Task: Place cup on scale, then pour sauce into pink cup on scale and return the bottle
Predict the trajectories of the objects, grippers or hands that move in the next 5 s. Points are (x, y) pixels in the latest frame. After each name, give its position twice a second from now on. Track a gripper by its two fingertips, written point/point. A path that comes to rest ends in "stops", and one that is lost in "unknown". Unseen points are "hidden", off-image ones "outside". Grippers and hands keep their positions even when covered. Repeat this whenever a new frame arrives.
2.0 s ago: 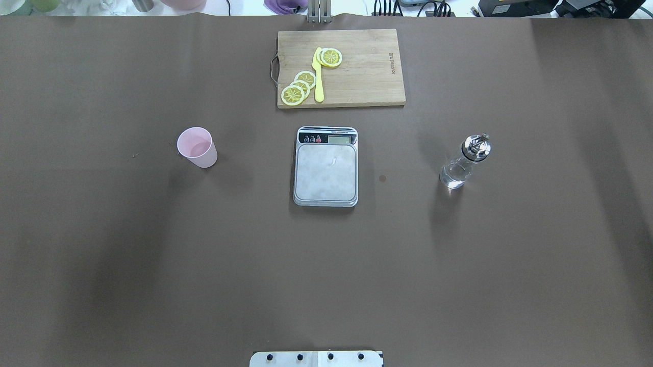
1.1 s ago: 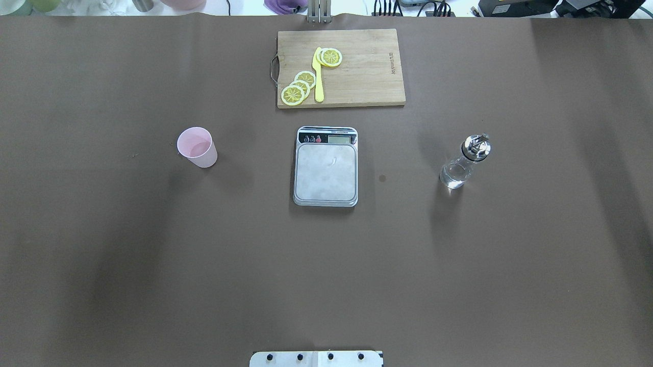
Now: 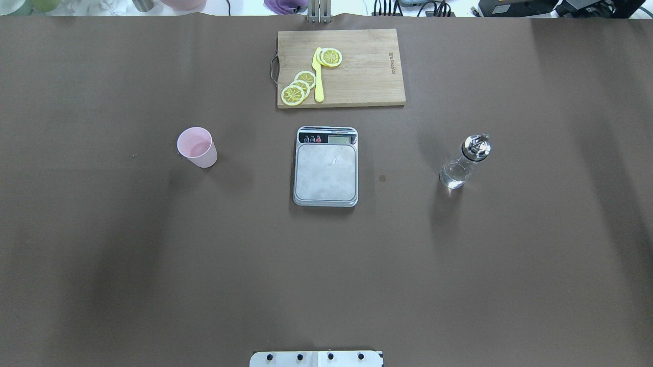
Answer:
pink plastic cup: (198, 148) (198, 148) (198, 148) (198, 148) (198, 148) (198, 148) (198, 148) (198, 148) (200, 147) (200, 139) (227, 118)
robot's left gripper: outside outside outside outside (54, 122)/(99, 112) (119, 137)/(159, 128) (152, 146)/(188, 138) (161, 147)/(194, 139) (176, 147)/(192, 144) (184, 140)/(185, 140) (204, 120)/(205, 119)

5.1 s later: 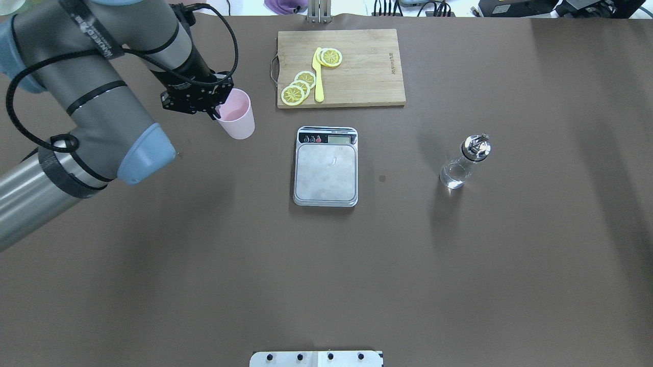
pink plastic cup: (235, 113) (297, 134) (321, 144) (328, 152) (329, 158) stops
robot's left gripper: (215, 117)/(216, 116) (278, 137)/(279, 136) (308, 145)/(309, 144) (312, 158)/(313, 158) (314, 162)/(315, 162) (309, 164)/(316, 161) (297, 167)/(330, 153) (284, 162)/(323, 145) (238, 149)/(280, 134) (195, 126)/(238, 112) (115, 115)/(161, 105)
robot's right gripper: outside outside outside outside outside outside outside outside (644, 107)/outside (605, 87)/(637, 66) (548, 85)/(585, 66)

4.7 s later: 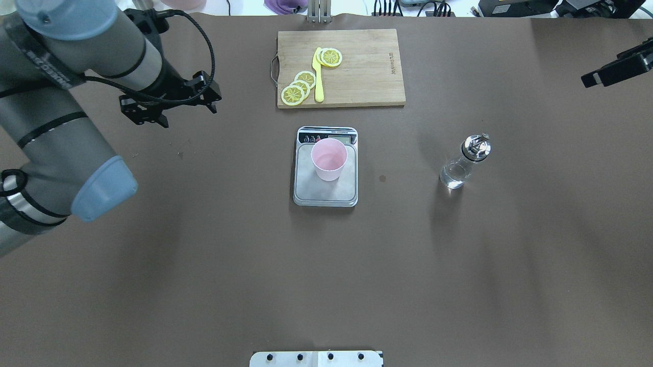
robot's left gripper: (168, 122)/(212, 109) (86, 115)/(132, 107) (63, 114)/(110, 109) stops
robot's right gripper: (584, 82)/(617, 62) (523, 94)/(562, 76) (519, 139)/(558, 122) (517, 165)/(556, 148) (493, 180)/(532, 164) (471, 182)/(509, 167) (460, 177)/(498, 162) (453, 170)/(491, 157) (452, 170)/(488, 158) (445, 170)/(481, 159) (445, 169)/(476, 160)

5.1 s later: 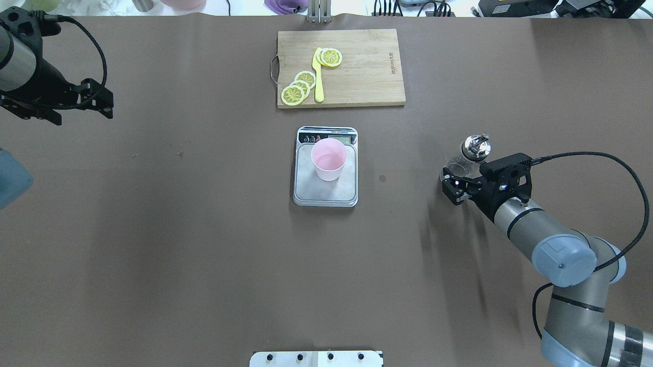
glass bottle with metal spout: (464, 163) (464, 163) (463, 163) (458, 146) (453, 128) (448, 111) (437, 95) (426, 94) (416, 101) (404, 108) (404, 111)
robot's left gripper: (62, 119)/(110, 114) (62, 119)/(110, 114) (63, 119)/(110, 113) (62, 119)/(110, 113) (61, 119)/(109, 114) (61, 121)/(108, 115) (60, 122)/(108, 116) (60, 122)/(107, 117) (54, 112)/(101, 107) (20, 90)/(69, 89) (13, 87)/(63, 86)
robot's right gripper: (445, 169)/(475, 160) (445, 169)/(475, 160) (447, 168)/(472, 160) (446, 166)/(470, 158) (445, 151)/(470, 141) (434, 122)/(461, 109) (430, 103)/(457, 86) (424, 103)/(447, 82) (414, 109)/(431, 88) (402, 115)/(415, 94) (405, 118)/(414, 99)

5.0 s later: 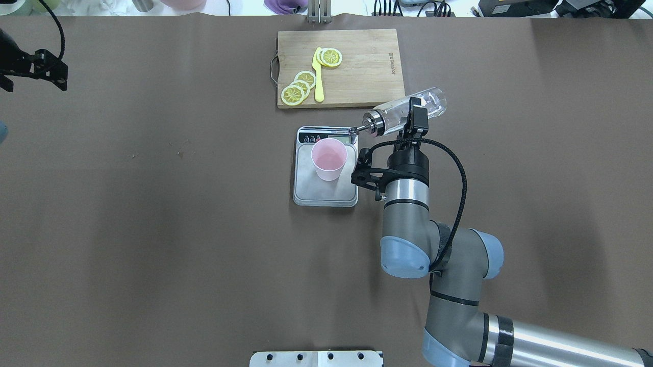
glass bottle with metal spout: (404, 111) (404, 117) (400, 119) (396, 118) (394, 116) (391, 115) (391, 117) (392, 115) (402, 106) (425, 96) (455, 95)
robot's left gripper: (13, 87)/(63, 86) (8, 86)/(58, 85) (5, 85)/(54, 85) (5, 86)/(54, 86) (4, 88)/(53, 87) (4, 88)/(53, 87) (5, 86)/(54, 86) (7, 84)/(56, 83) (10, 80)/(59, 79) (14, 74)/(63, 74) (15, 71)/(64, 71)
robot's right gripper: (405, 118)/(414, 99) (407, 123)/(413, 105) (404, 125)/(408, 107) (402, 123)/(404, 106) (400, 120)/(399, 103) (397, 120)/(396, 103) (393, 122)/(400, 105) (391, 122)/(402, 105) (400, 111)/(416, 93) (421, 99)/(444, 83) (443, 100)/(471, 88)

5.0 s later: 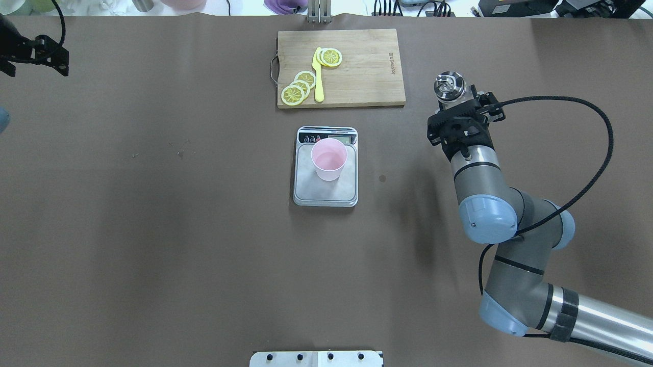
glass bottle with metal spout: (454, 95) (482, 97) (511, 97) (518, 104) (516, 110) (516, 113) (514, 113) (513, 114) stops
robot's right gripper: (442, 100)/(470, 88) (469, 100)/(498, 92) (494, 98)/(523, 93) (502, 109)/(529, 105) (499, 115)/(526, 113) (500, 118)/(526, 116) (498, 118)/(524, 116) (496, 119)/(522, 117) (495, 120)/(521, 118) (493, 121)/(522, 118) (490, 122)/(527, 119)

